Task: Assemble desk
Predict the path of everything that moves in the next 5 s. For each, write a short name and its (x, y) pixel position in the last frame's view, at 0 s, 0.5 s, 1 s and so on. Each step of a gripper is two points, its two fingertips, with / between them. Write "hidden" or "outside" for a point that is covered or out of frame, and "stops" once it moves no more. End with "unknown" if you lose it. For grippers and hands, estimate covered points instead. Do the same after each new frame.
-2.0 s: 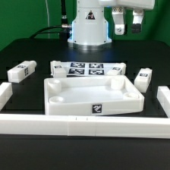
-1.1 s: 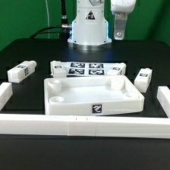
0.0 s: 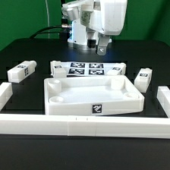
white square tabletop: (92, 95) (92, 95) (92, 95) (92, 95) (93, 95) (94, 95) (90, 95) (88, 95) (87, 100) (96, 103) (113, 105)
gripper: (99, 53)/(91, 48) (98, 66)/(90, 59) (100, 88)/(93, 78) (100, 89)/(94, 80) (97, 85)/(96, 83) (96, 85)/(96, 84) (99, 85)/(99, 84) (101, 85)/(101, 84) (99, 89)/(99, 88) (109, 93)/(109, 92) (123, 94)/(123, 93)

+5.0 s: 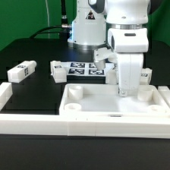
white square tabletop: (113, 105) (117, 106) stops
gripper: (123, 94)/(123, 93) (126, 95)/(126, 94) (125, 96)/(123, 89) (126, 94)/(123, 83) (125, 78)/(125, 70) (124, 78)/(125, 70) (118, 77)/(133, 70) (116, 76)/(137, 70) (115, 73)/(142, 71) (119, 73)/(147, 74) (126, 72)/(153, 74)

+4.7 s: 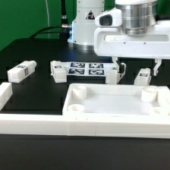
white table leg: (143, 79) (143, 79) (143, 79) hidden hidden hidden hidden hidden hidden hidden (148, 58)
gripper: (124, 73)/(151, 75) (127, 72)/(154, 74) (128, 71)/(154, 73) (126, 72)/(153, 73) (126, 71)/(152, 73) (128, 75)/(153, 76) (129, 78)/(155, 79) (137, 78)/(148, 79) (137, 73)/(149, 74) (138, 60)/(151, 60) (142, 52)/(155, 51)

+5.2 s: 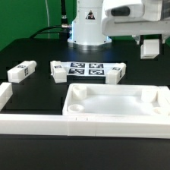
white table leg: (150, 49) (158, 54) (163, 51) (163, 56) (164, 60) (163, 63) (162, 67) (164, 73) (165, 76) (165, 79) (165, 83)
gripper: (143, 43)/(157, 42) (150, 44)/(164, 43) (153, 36)/(168, 34) (154, 41)/(168, 38) (154, 43)/(168, 42) (155, 44)/(168, 43) (155, 47)/(168, 46) (157, 57)/outside (156, 60)/(168, 58) (158, 60)/outside (157, 67)/outside

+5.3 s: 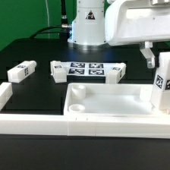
gripper: (157, 67)/outside (150, 68)/outside (150, 60)/outside (151, 55)/outside (151, 59)/outside (152, 58)/outside (157, 61)/outside (156, 61)/outside (152, 65)/outside (154, 69)/outside (160, 68)/outside

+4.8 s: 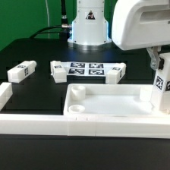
white table leg: (164, 85) (164, 85) (163, 84) (162, 84) stops
gripper: (160, 68)/outside (160, 67)/outside (157, 67)/outside (157, 66)/outside (159, 65)/outside (164, 65)/outside (159, 63)/outside (153, 65)/outside (149, 68)/outside (147, 71)/outside (150, 70)/outside

